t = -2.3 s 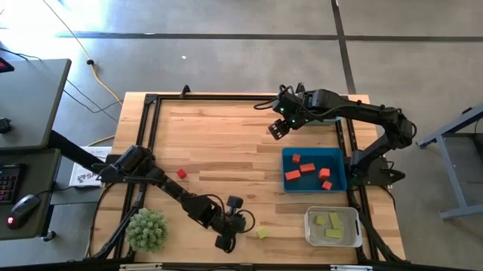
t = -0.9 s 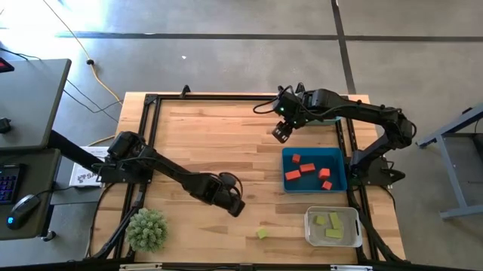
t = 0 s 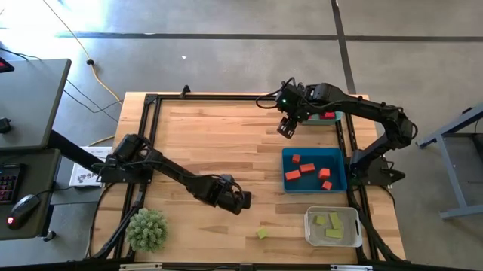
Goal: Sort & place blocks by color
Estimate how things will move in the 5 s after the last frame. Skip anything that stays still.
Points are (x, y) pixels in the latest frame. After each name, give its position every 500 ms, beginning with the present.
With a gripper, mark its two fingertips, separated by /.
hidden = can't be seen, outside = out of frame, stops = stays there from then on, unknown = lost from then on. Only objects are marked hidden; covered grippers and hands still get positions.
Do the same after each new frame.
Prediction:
robot's left gripper: (232, 200)/(240, 200) (232, 201)/(239, 202) (232, 204)/(239, 205) (225, 200)/(232, 201) (220, 194)/(224, 197) (223, 199)/(226, 203) (231, 198)/(234, 203) (245, 193)/(246, 199) (249, 186)/(250, 192) (252, 182)/(254, 189) (253, 181)/(254, 188)
robot's right gripper: (284, 124)/(289, 116) (284, 124)/(289, 116) (284, 124)/(289, 116) (284, 124)/(289, 116) (284, 124)/(290, 117) (281, 134)/(286, 128) (275, 156)/(280, 151) (267, 177)/(273, 171) (255, 187)/(261, 181) (249, 188)/(256, 182) (250, 187)/(251, 186)

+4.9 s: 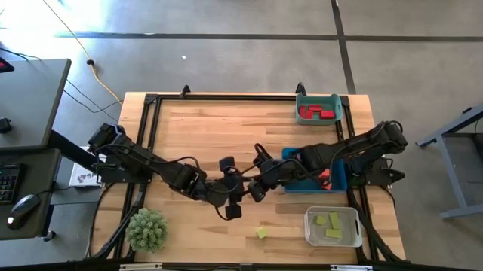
robot's left gripper: (253, 181)/(254, 188) (250, 182)/(251, 191) (242, 174)/(245, 186) (222, 167)/(227, 177) (208, 161)/(214, 170) (192, 158)/(199, 167) (180, 162)/(186, 171) (179, 157)/(184, 166) (181, 161)/(187, 169) (175, 166)/(182, 174) (175, 169)/(182, 177)
robot's right gripper: (250, 187)/(251, 185) (261, 192)/(262, 190) (295, 206)/(297, 205) (327, 210)/(329, 208) (328, 227)/(330, 225) (329, 232)/(332, 229) (328, 234)/(335, 227) (327, 232)/(333, 225) (324, 229)/(330, 222) stops

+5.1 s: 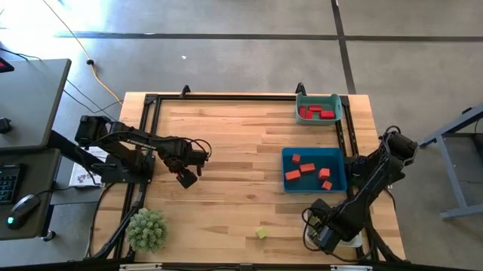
red cube: hidden hidden hidden hidden (234, 156) (235, 139) (235, 128) (235, 123) (235, 119) stops
robot's left gripper: (174, 170)/(181, 178) (178, 171)/(182, 177) (188, 182)/(190, 185) (211, 183)/(211, 185) (231, 162)/(231, 163) (235, 140)/(234, 140) (234, 128)/(234, 128) (234, 124)/(233, 123) (235, 119)/(234, 119) (235, 118)/(234, 118) (234, 115)/(234, 114)
robot's right gripper: (322, 228)/(329, 221) (321, 226)/(328, 219) (305, 224)/(311, 217) (278, 198)/(282, 189) (260, 176)/(262, 166) (247, 149)/(248, 138) (241, 134)/(242, 124) (239, 129)/(239, 118) (237, 126)/(236, 115) (234, 121)/(234, 115) (233, 119)/(233, 113)

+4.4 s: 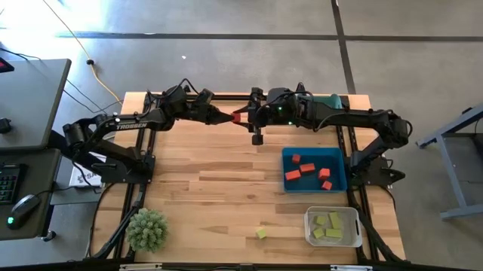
red cube: (235, 117) (236, 116) (239, 111) (260, 95) (285, 89) (312, 99) (309, 113) (309, 114) hidden hidden (309, 114)
robot's left gripper: (235, 118)/(234, 118) (234, 116)/(234, 116) (234, 108)/(234, 109) (231, 100)/(232, 103) (229, 97)/(231, 103) (228, 95)/(231, 104) (228, 95)/(231, 104) (228, 95)/(231, 104) (228, 98)/(231, 107) (228, 109)/(231, 116) (231, 134)/(234, 141)
robot's right gripper: (234, 122)/(234, 113) (233, 120)/(233, 113) (237, 115)/(238, 109) (257, 99)/(259, 94) (286, 84)/(290, 81) (308, 98)/(313, 97) (311, 108)/(316, 106) (307, 109)/(316, 107) (290, 112)/(298, 109) (269, 138)/(275, 133) (268, 172)/(272, 164)

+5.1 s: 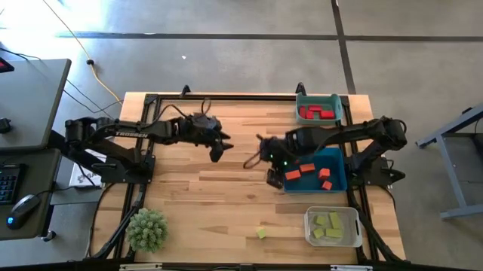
robot's left gripper: (231, 137)/(234, 145) (229, 158)/(232, 165) (229, 166)/(232, 174) (225, 167)/(228, 175) stops
robot's right gripper: (269, 176)/(272, 167) (271, 195)/(271, 184) (267, 219)/(263, 207) (264, 232)/(259, 221) (264, 236)/(259, 226) (264, 238)/(258, 228) (264, 238)/(258, 228) (262, 235)/(259, 230) (270, 225)/(269, 220) (294, 209)/(295, 203) (316, 223)/(319, 218)

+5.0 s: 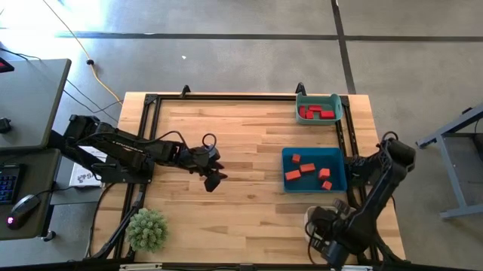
robot's left gripper: (224, 169)/(227, 177) (230, 168)/(233, 176) (221, 157)/(223, 167) (204, 157)/(205, 167) (192, 151)/(194, 159) (190, 157)/(190, 165) (191, 167)/(190, 171) (192, 164)/(192, 164) stops
robot's right gripper: (317, 224)/(320, 219) (319, 230)/(326, 221) (310, 219)/(318, 209) (295, 185)/(303, 176) (281, 161)/(290, 154) (275, 152)/(284, 145) (281, 142)/(289, 133) (302, 130)/(307, 119) (306, 155)/(305, 142) (314, 168)/(310, 155) (310, 176)/(305, 165)

